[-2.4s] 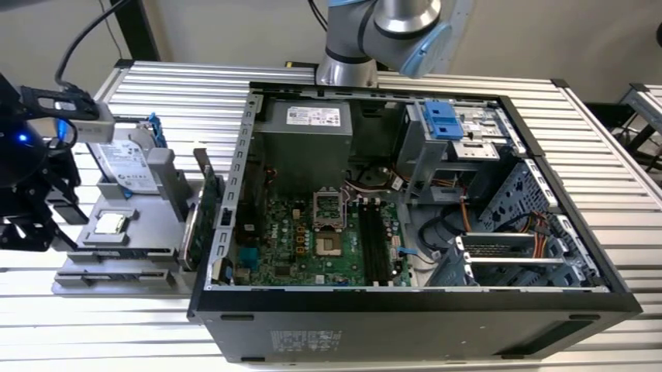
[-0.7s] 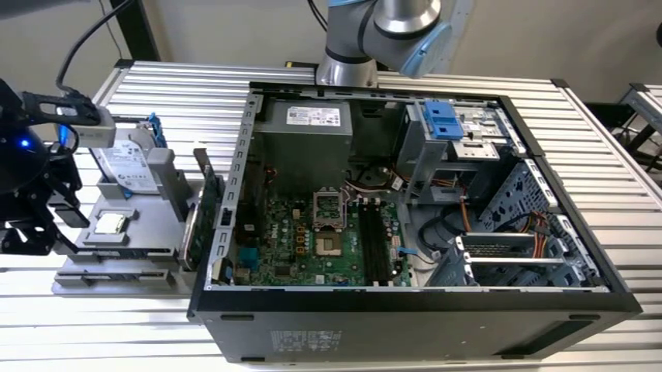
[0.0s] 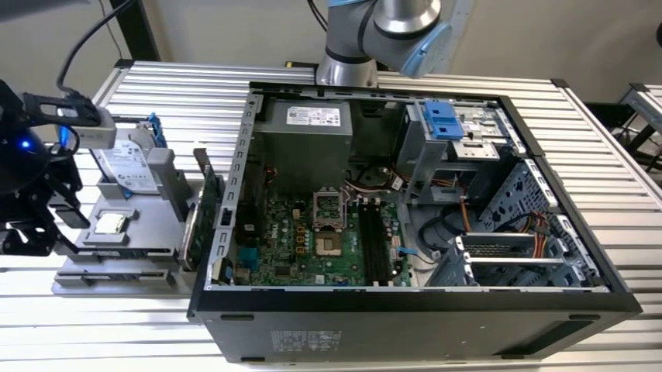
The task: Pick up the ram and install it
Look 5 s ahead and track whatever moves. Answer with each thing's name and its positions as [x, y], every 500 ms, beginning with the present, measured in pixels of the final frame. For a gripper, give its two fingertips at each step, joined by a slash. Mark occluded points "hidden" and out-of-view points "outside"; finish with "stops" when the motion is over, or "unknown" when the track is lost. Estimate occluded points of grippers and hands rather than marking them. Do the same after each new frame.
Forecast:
gripper: [79, 203]/[49, 268] [79, 204]/[49, 270] [80, 208]/[51, 273] [82, 212]/[52, 278] [83, 214]/[51, 281] [83, 215]/[53, 282] [85, 218]/[55, 284] [86, 219]/[57, 286] [87, 220]/[58, 286] stops

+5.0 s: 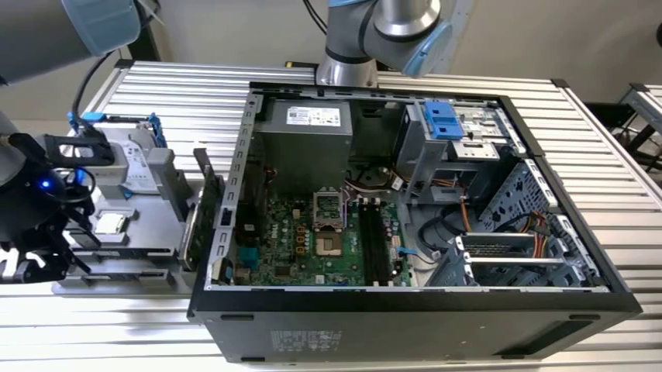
gripper: [90, 224]/[62, 289] [92, 226]/[64, 291] [94, 229]/[67, 294] [96, 232]/[70, 296] [99, 236]/[74, 299] [102, 239]/[77, 302] stops

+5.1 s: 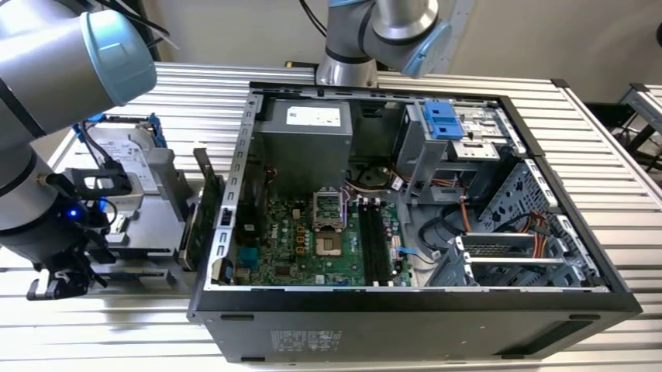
gripper: [105, 242]/[82, 304] [105, 242]/[82, 304] [105, 242]/[82, 304] [105, 242]/[82, 304] [98, 275]/[98, 275] stops

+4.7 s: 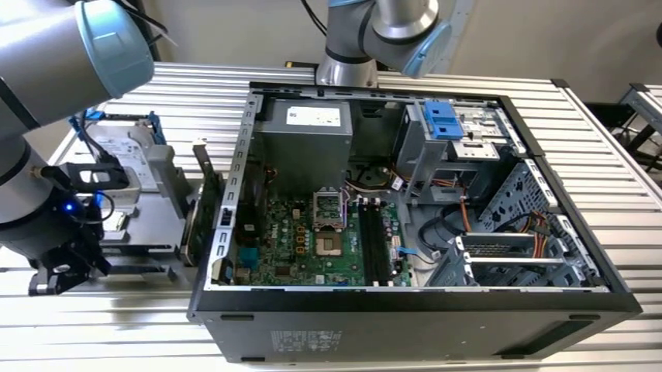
RAM stick: [110, 270] [109, 268] [108, 267] [106, 266] [104, 264] [102, 262] [102, 261] [101, 260] [100, 260] stops
gripper: [96, 272]/[96, 272] [95, 271]/[95, 271] [94, 270]/[94, 270] [92, 268]/[92, 268] [90, 266]/[90, 266] [89, 265]/[89, 265] [88, 264]/[88, 264] [87, 263]/[87, 263] [87, 263]/[87, 263] stops

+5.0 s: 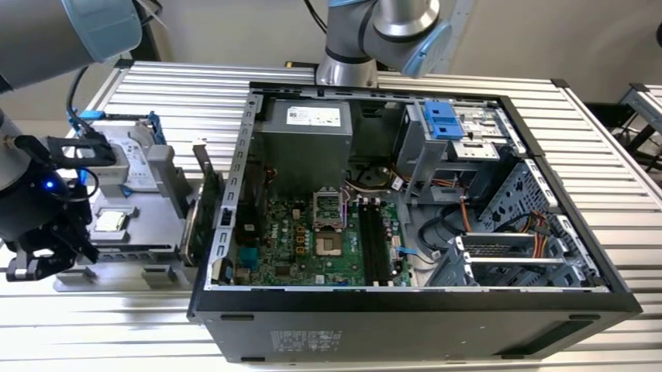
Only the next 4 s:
RAM stick: [97, 256] [96, 255] [94, 253] [92, 252] [91, 250] stops
gripper: [84, 259]/[84, 259] [82, 257]/[82, 257] [80, 256]/[80, 256] [79, 254]/[79, 254] [77, 252]/[77, 252] stops

